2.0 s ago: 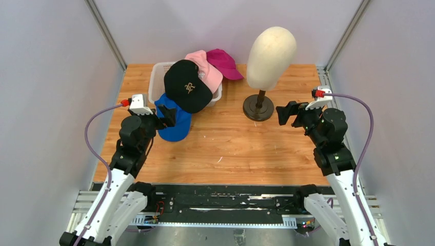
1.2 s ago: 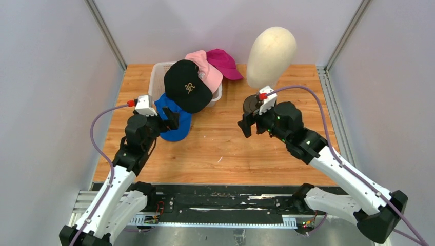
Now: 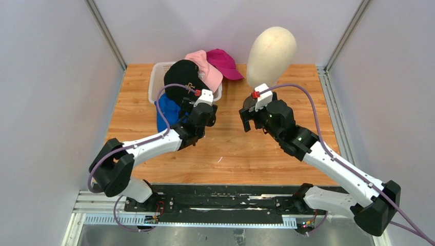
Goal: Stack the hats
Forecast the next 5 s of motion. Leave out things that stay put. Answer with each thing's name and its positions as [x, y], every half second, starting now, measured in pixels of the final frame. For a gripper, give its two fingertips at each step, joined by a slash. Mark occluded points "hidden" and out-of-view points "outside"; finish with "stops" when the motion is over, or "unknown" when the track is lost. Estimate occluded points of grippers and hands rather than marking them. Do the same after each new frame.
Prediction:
black cap with gold logo: [188, 86] [188, 86] [186, 85] [185, 84] [175, 66] [178, 31] [222, 19] [264, 27] [268, 39] [272, 44] [274, 42]
robot's left gripper: [186, 108]/[205, 112] [188, 105]/[204, 111] [193, 104]/[199, 106] [190, 100]/[190, 100] [180, 84]/[180, 84] [178, 62]/[178, 62] [209, 45]/[209, 45] [245, 49]/[245, 49] [249, 65]/[249, 65] [238, 59]/[238, 59] [243, 62]/[243, 62]
robot's right gripper: [242, 116]/[262, 105] [244, 116]/[264, 106] [244, 117]/[264, 106] [245, 116]/[265, 106] [246, 115]/[267, 105] [256, 112]/[279, 103] [283, 113]/[309, 109] [287, 117]/[314, 115] stops

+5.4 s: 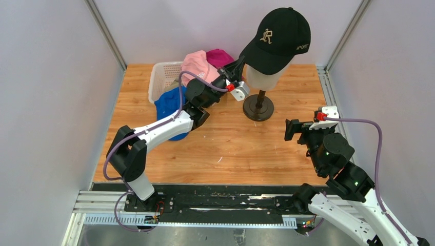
black cap with gold logo: [277, 41] [273, 44] [271, 50] [269, 54] [269, 55] stops
robot's left gripper: [246, 59]/[246, 59] [243, 65]/[243, 65] [243, 69]/[243, 69] [242, 71]/[242, 71] [240, 71]/[243, 76] [236, 65]/[243, 82] [211, 80]/[224, 96] [175, 99]/[195, 103] [168, 107]/[186, 107] [169, 111]/[184, 110] [176, 110]/[178, 110]
robot's right gripper: [288, 119]/[314, 117] [288, 119]/[314, 117] [287, 119]/[314, 117] [287, 119]/[313, 117] [287, 119]/[313, 117] [287, 119]/[313, 117] [285, 120]/[311, 117] [270, 123]/[294, 118] [265, 125]/[288, 119] stops

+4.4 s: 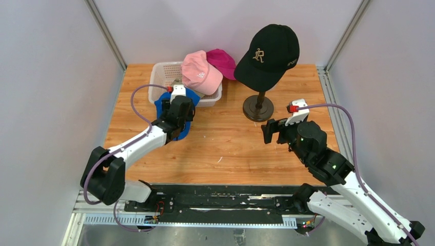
blue cap: [175, 115] [175, 113] [178, 101] [182, 96] [190, 75] [214, 48] [229, 47] [236, 37] [242, 43] [240, 54] [237, 57]
robot's left gripper: [170, 111]/[185, 110] [174, 111]/[179, 110] [174, 102]/[174, 102] [179, 90]/[179, 90] [185, 79]/[185, 79] [205, 37]/[205, 37] [224, 40]/[224, 40] [224, 30]/[224, 30] [234, 26]/[234, 26] [231, 43]/[231, 43] [228, 44]/[228, 44]
robot's right gripper: [263, 125]/[285, 119] [262, 125]/[285, 120] [259, 125]/[281, 119] [251, 128]/[269, 119] [252, 132]/[268, 121] [259, 134]/[277, 123] [260, 133]/[278, 123] [258, 130]/[276, 120] [259, 124]/[277, 114] [251, 98]/[267, 90] [228, 84]/[241, 78]

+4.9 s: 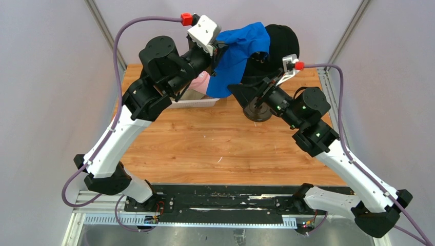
blue cap: [237, 57] [237, 59] [237, 60] [234, 54] [233, 40] [233, 29] [242, 31] [248, 32] [246, 33] [244, 33] [243, 30]
robot's left gripper: [228, 44]/[228, 44] [228, 47]/[228, 47] [229, 51]/[229, 51] [188, 32]/[211, 46] [170, 57]/[194, 65] [186, 75]/[203, 85] [203, 64]/[214, 72] [219, 61]/[219, 66] [223, 60]/[219, 64] [225, 54]/[222, 58] [225, 55]/[225, 55]
robot's right gripper: [229, 85]/[242, 78] [228, 75]/[237, 71] [230, 71]/[230, 71] [231, 63]/[232, 63] [243, 37]/[243, 37] [244, 29]/[243, 29] [254, 34]/[254, 33] [260, 35]/[260, 35] stops

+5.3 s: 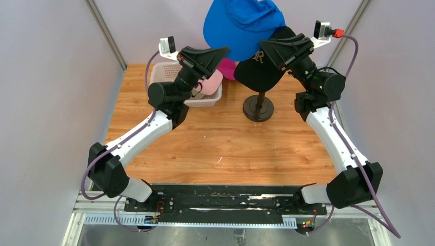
blue cap: [243, 26] [246, 1] [262, 1] [278, 1] [284, 5] [287, 11] [284, 18] [280, 25] [276, 31] [273, 37] [272, 42]
robot's left gripper: [227, 46]/[227, 46] [234, 3]/[234, 3] [253, 7]/[253, 7] [262, 3]/[262, 2] [270, 13]/[270, 12] [275, 19]/[275, 19] [270, 32]/[270, 32] [265, 38]/[265, 38] [258, 45]/[258, 45] [253, 55]/[253, 55] [251, 60]/[251, 60]
robot's right gripper: [262, 40]/[260, 38] [282, 72]/[286, 63] [305, 106]/[323, 101] [302, 114]/[322, 109] [303, 117]/[324, 113] [305, 119]/[327, 115] stops

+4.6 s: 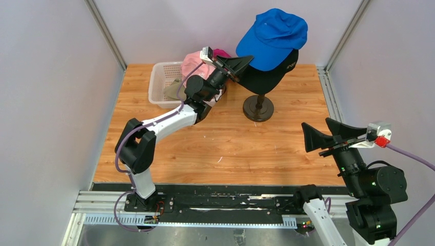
blue cap: [273, 39] [272, 43] [271, 47] [271, 51] [270, 53] [269, 55] [269, 56] stops
robot's left gripper: [253, 56]/[253, 56] [251, 62]/[250, 62] [248, 68]/[248, 68] [248, 73]/[248, 73] [250, 73]/[250, 73] [250, 74]/[250, 74] [249, 76]/[249, 76] [247, 78]/[247, 78] [247, 78]/[247, 77] [244, 81]/[244, 78] [237, 88]/[237, 84]

